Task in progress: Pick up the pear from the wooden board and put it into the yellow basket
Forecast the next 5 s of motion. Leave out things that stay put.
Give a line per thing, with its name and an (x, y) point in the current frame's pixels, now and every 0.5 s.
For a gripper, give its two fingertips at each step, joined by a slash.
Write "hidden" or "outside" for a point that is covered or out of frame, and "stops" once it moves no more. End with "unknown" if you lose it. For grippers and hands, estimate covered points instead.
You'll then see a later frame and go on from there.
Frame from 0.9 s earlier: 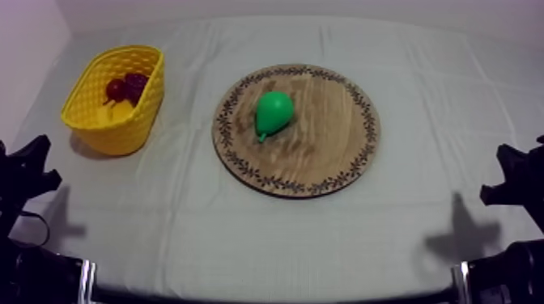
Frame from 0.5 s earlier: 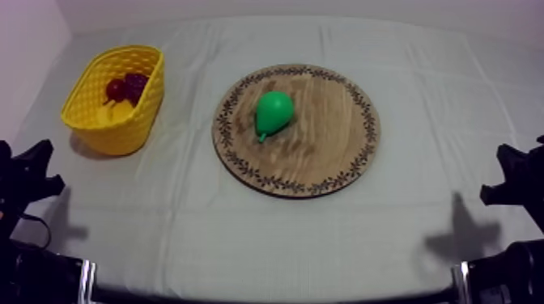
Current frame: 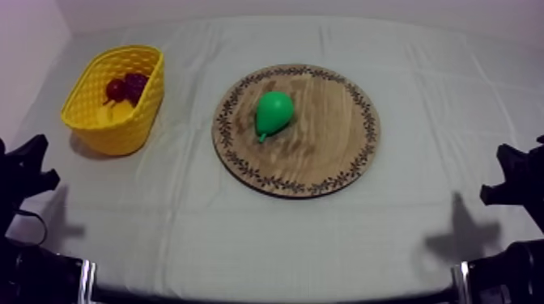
robot's left gripper: (47, 142)/(47, 142) (22, 106)/(22, 106) (11, 26)/(11, 26) outside outside (217, 32)/(217, 32) (218, 45)/(255, 53) (208, 49)/(274, 62) (221, 78)/(281, 96) (238, 95)/(292, 110) (245, 105)/(295, 120)

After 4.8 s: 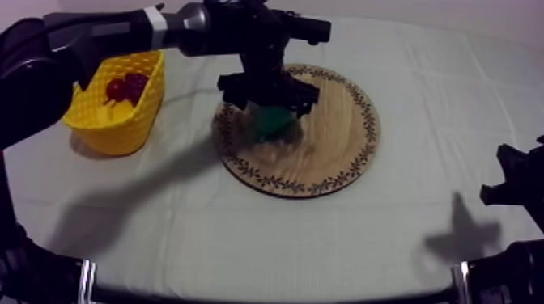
green pear: (275, 113) (271, 110) (247, 94) (191, 56) (143, 43) (109, 52) (110, 79) (121, 111) stops
robot's left gripper: (244, 105)/(295, 119) (248, 105)/(289, 117) (246, 93)/(278, 104) (191, 59)/(226, 68) (124, 21)/(158, 22) (101, 52)/(133, 53) (100, 70)/(132, 72) (83, 62)/(131, 60) (80, 29)/(105, 24) (52, 2)/(53, 2) (21, 58)/(21, 58)

